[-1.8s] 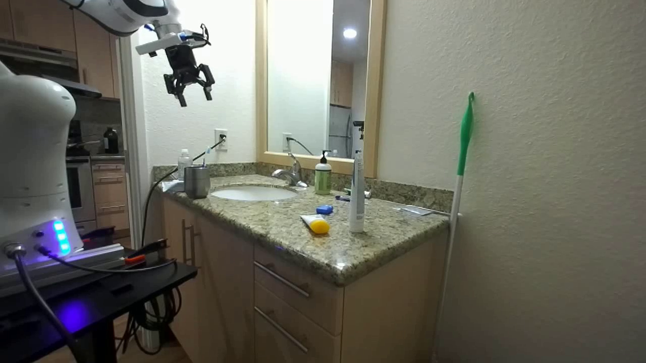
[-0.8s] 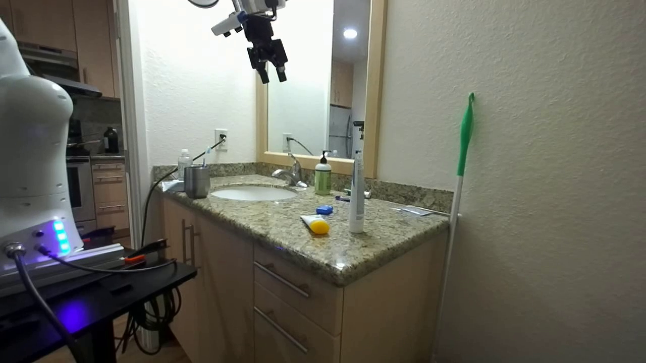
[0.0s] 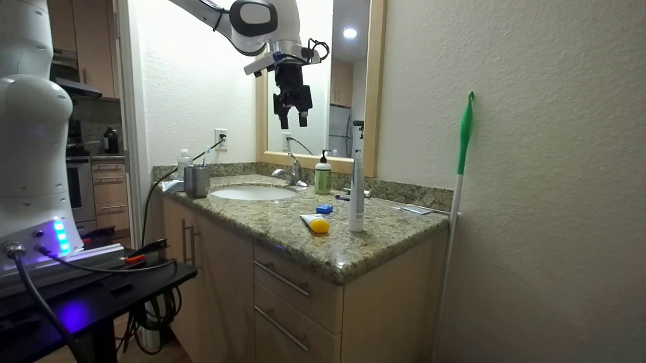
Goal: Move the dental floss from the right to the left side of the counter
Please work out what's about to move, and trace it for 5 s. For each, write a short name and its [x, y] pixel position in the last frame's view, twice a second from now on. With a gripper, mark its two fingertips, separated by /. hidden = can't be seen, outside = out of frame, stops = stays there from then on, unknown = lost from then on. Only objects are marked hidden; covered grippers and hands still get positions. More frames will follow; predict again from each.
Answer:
blue dental floss case: [324, 210] [324, 210] [324, 210] [324, 210] [326, 210] [328, 211] [331, 212] [335, 213] stops
gripper: [304, 127]/[286, 130] [318, 152]/[300, 153] [321, 164]/[305, 163] [329, 195]/[310, 200] [335, 197]/[317, 201] [338, 206]/[319, 210] [339, 208]/[326, 211] [332, 209]/[329, 209] [348, 203]/[338, 204] [353, 199]/[334, 200] [355, 202]/[330, 203]

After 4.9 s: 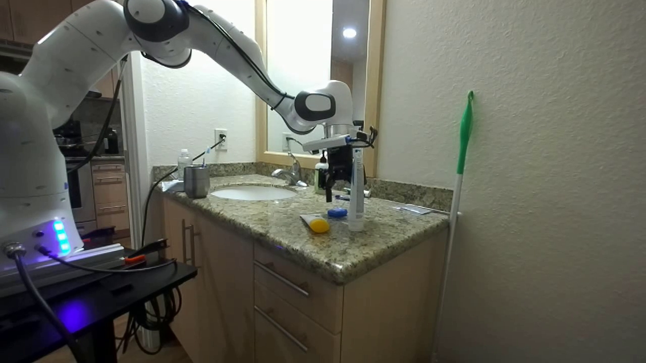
gripper: [355, 202]/[330, 203] [358, 212]/[331, 212] [361, 216]/[333, 216] [361, 214]/[331, 216] [361, 212]/[330, 215] [349, 205]/[321, 206] [323, 185]/[301, 186] [322, 205]/[301, 201] [326, 209]/[305, 204] [331, 208]/[312, 205] [334, 208]/[314, 206]

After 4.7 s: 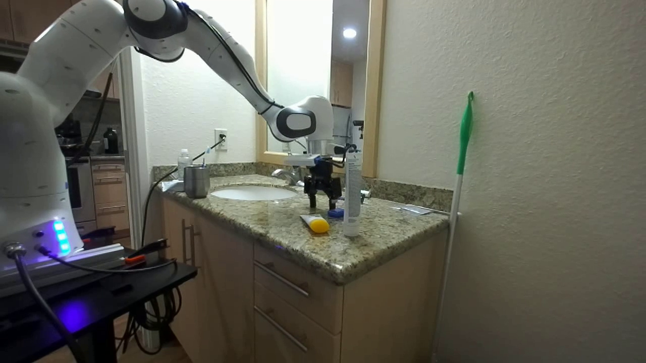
gripper: [332, 211]/[314, 208] [335, 199]/[314, 197] [335, 195]/[314, 193] [336, 205]/[318, 200] [338, 207]/[321, 201] [336, 210]/[322, 203] [341, 214]/[330, 206] [340, 217]/[330, 209] [341, 221]/[332, 213] stops

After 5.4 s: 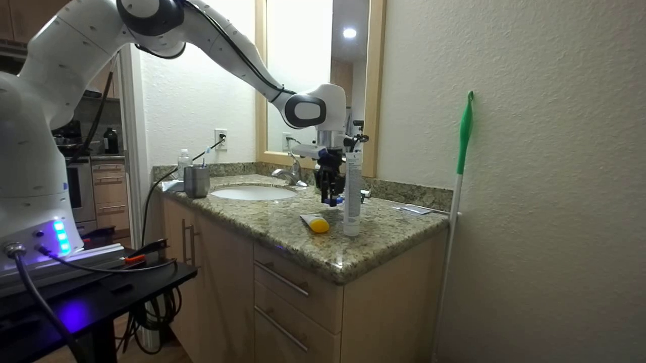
blue dental floss case: [333, 201] [308, 190] [283, 179] [261, 168] [255, 157] [249, 145] [243, 154] [238, 165] [233, 169] [228, 177] [225, 179]
gripper: [333, 206]/[324, 203] [289, 184]/[280, 183] [268, 186]/[258, 184] [265, 167]/[254, 168] [258, 137]/[248, 140] [256, 141]/[246, 144] [248, 158]/[238, 159] [245, 165]/[236, 165] [238, 169]/[230, 171] [232, 179]/[225, 179] [230, 181]/[222, 181]

